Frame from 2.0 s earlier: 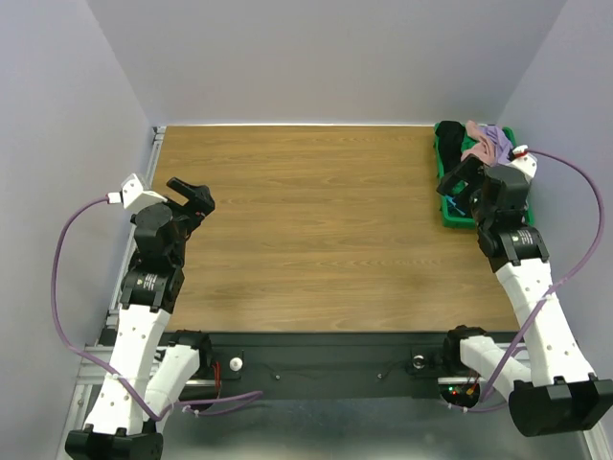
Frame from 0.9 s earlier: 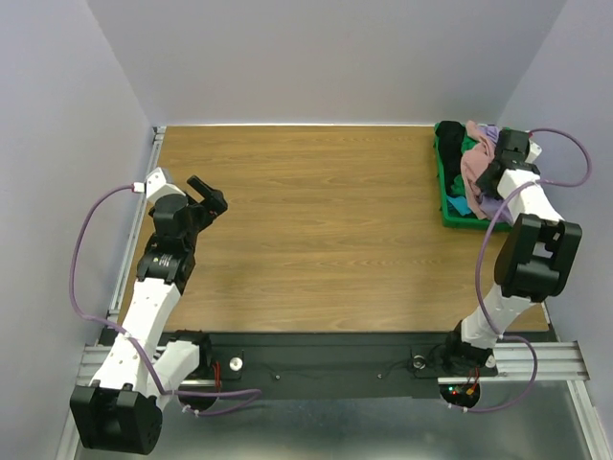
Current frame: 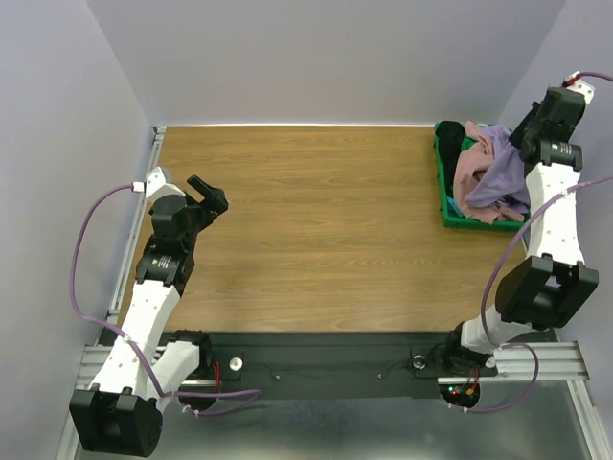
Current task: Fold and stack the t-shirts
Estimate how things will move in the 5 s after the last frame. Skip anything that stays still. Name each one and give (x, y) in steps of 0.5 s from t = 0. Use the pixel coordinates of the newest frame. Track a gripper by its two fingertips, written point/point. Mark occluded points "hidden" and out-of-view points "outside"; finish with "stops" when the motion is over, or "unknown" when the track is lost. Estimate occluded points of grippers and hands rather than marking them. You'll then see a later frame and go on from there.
lavender t-shirt: (501, 172) (471, 142) (251, 149) (309, 234) (311, 233) (313, 231) (331, 205) (333, 204) (333, 204) (335, 199) (325, 182)
robot's left gripper: (195, 209)/(221, 190) (195, 209)/(220, 190) (179, 211)/(203, 188) (184, 224)/(205, 199) (208, 248)/(230, 225) (217, 251)/(239, 231) (227, 246)/(245, 230) (247, 240)/(253, 235) (251, 234)/(251, 234) (245, 229)/(245, 229) (209, 161)/(209, 161)
robot's right gripper: (522, 133)/(523, 134) (442, 104)/(444, 104) (315, 94)/(316, 94) (389, 197)/(413, 204) (358, 230)/(389, 233) (352, 239)/(382, 243) (365, 195)/(395, 199) (310, 251)/(341, 241) (280, 304)/(302, 290) (319, 278)/(319, 278) (403, 160)/(403, 160)

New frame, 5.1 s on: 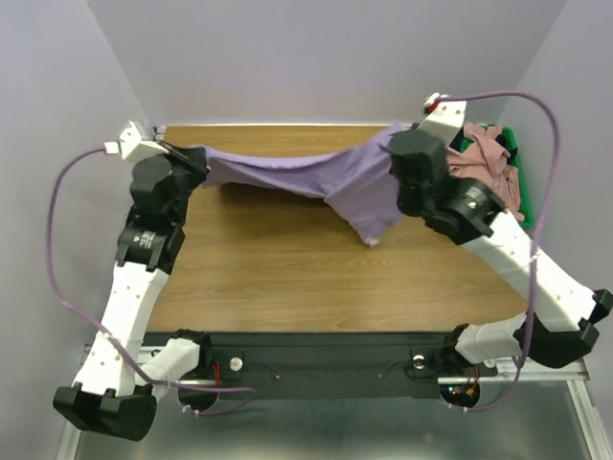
lavender t-shirt: (324, 179) (294, 164) (301, 215) (303, 246) (305, 241) (302, 241) (303, 237) (311, 222) (312, 217) stops
robot's left gripper: (199, 148)/(199, 148) (75, 107)/(75, 107) (81, 102)/(81, 102) (178, 158)/(203, 138) (172, 157)/(197, 135) (187, 210)/(212, 190) (208, 186)/(231, 169) (217, 170)/(238, 155) (202, 187)/(225, 169) (186, 277)/(204, 249) (191, 286)/(203, 263)
robot's right gripper: (413, 144)/(413, 144) (517, 47)/(517, 47) (529, 4)/(529, 4) (380, 117)/(386, 116) (363, 131)/(396, 131) (359, 199)/(388, 202) (363, 191)/(391, 197) (366, 162)/(392, 168) (368, 156)/(395, 163) (384, 208)/(412, 220) (394, 220)/(420, 234)

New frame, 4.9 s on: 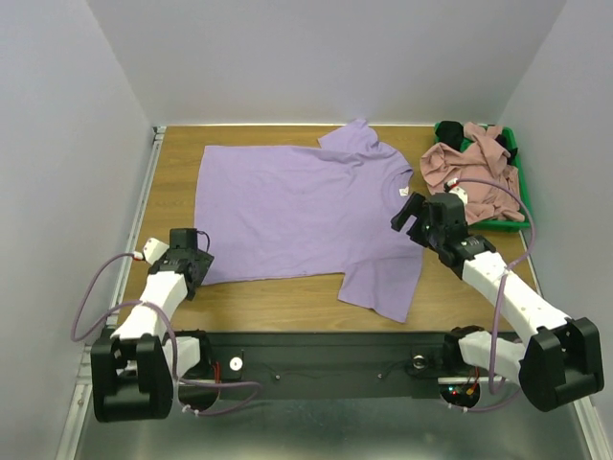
lavender t-shirt: (312, 217) (312, 217) (312, 217) (312, 217) (312, 215) (310, 205) (309, 194) (309, 190) stops
robot's left gripper: (191, 288)/(204, 263) (197, 273)/(197, 273) (193, 271)/(193, 271) (194, 268)/(194, 268) (194, 264)/(194, 264) (197, 250)/(197, 250) (201, 224)/(201, 224) (204, 215)/(204, 215) (196, 210)/(196, 210) (188, 221)/(202, 194) (185, 216)/(201, 189)
robot's right gripper: (393, 219)/(420, 233) (394, 223)/(420, 237) (360, 297)/(393, 299) (379, 313)/(408, 317) (389, 303)/(389, 303) (392, 248)/(392, 248) (398, 195)/(398, 195) (392, 183)/(392, 183) (392, 183)/(392, 183) (375, 176)/(398, 179) (355, 189)/(383, 193)

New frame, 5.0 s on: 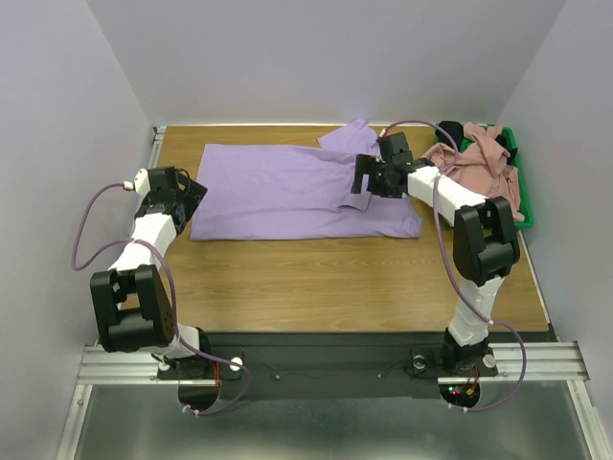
lavender t-shirt: (309, 189) (309, 189) (309, 189) (309, 189) (309, 189) (309, 189) (309, 189) (309, 189) (313, 200) (314, 226) (314, 226)
robot's left gripper: (186, 218)/(202, 192) (191, 232)/(209, 207) (192, 232)/(211, 208) (193, 233)/(212, 209) (195, 235)/(213, 211) (196, 235)/(215, 211) (200, 233)/(218, 209) (216, 221)/(235, 200) (216, 236)/(234, 215) (203, 273)/(222, 248) (189, 218)/(209, 192)
robot's right gripper: (354, 190)/(381, 194) (340, 194)/(366, 198) (329, 166)/(352, 174) (345, 185)/(371, 192) (351, 197)/(356, 198) (344, 183)/(346, 184) (331, 185)/(355, 189) (367, 212)/(394, 220) (375, 235)/(402, 246) (383, 265)/(408, 279) (377, 191)/(405, 204)

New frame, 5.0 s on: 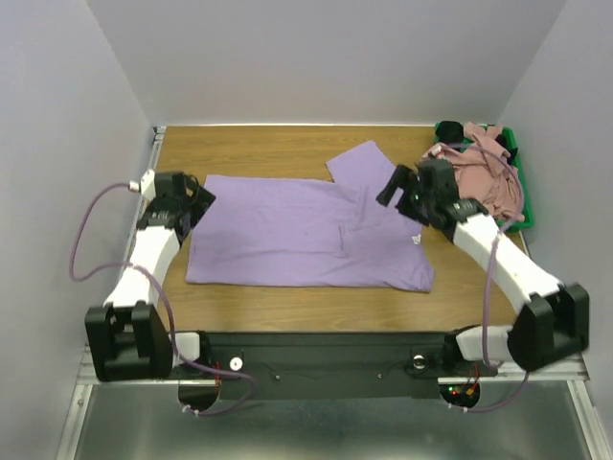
lavender t-shirt: (314, 226) (314, 226) (314, 226) (314, 226) (314, 226) (314, 226) (314, 227) (311, 231) (310, 236) (310, 242) (309, 246)
robot's left gripper: (189, 223)/(209, 198) (197, 191)/(216, 174) (200, 189)/(215, 176) (204, 183)/(217, 173) (210, 179)/(210, 179) (211, 178)/(211, 178) (218, 186)/(218, 186) (216, 190)/(216, 190) (209, 192)/(209, 192) (204, 204)/(204, 204) (201, 204)/(201, 204)
robot's right gripper: (379, 197)/(406, 211) (358, 154)/(387, 160) (352, 144)/(379, 146) (351, 142)/(378, 144) (348, 139)/(374, 141) (364, 141)/(365, 141) (368, 149)/(368, 149) (379, 166)/(379, 166) (391, 189)/(391, 189) (399, 204)/(399, 204) (403, 217)/(403, 217)

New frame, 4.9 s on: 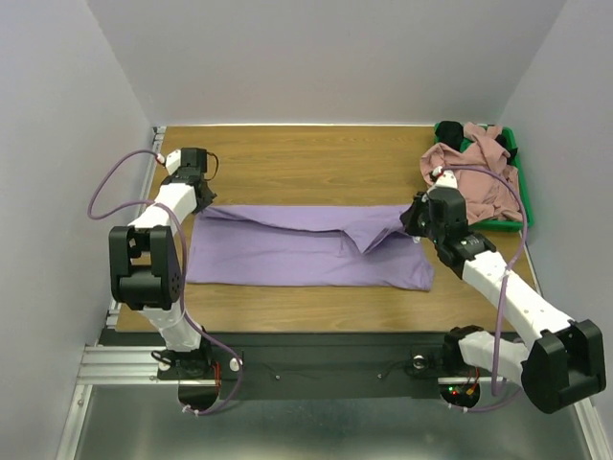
robot's left gripper: (201, 205)/(201, 205) (199, 216)/(199, 216) (184, 233)/(208, 212) (199, 226)/(223, 205) (208, 238)/(232, 219) (204, 238)/(227, 218) (201, 240)/(225, 219) (201, 239)/(225, 219) (202, 239)/(226, 219) (209, 233)/(233, 214) (228, 237)/(251, 220)
robot's right gripper: (402, 215)/(402, 215) (402, 231)/(402, 231) (397, 258)/(426, 269) (372, 242)/(400, 250) (348, 265)/(366, 265) (355, 264)/(364, 263) (360, 264)/(360, 264) (355, 257)/(355, 257) (341, 260)/(349, 260) (341, 245)/(369, 248) (377, 246)/(405, 258)

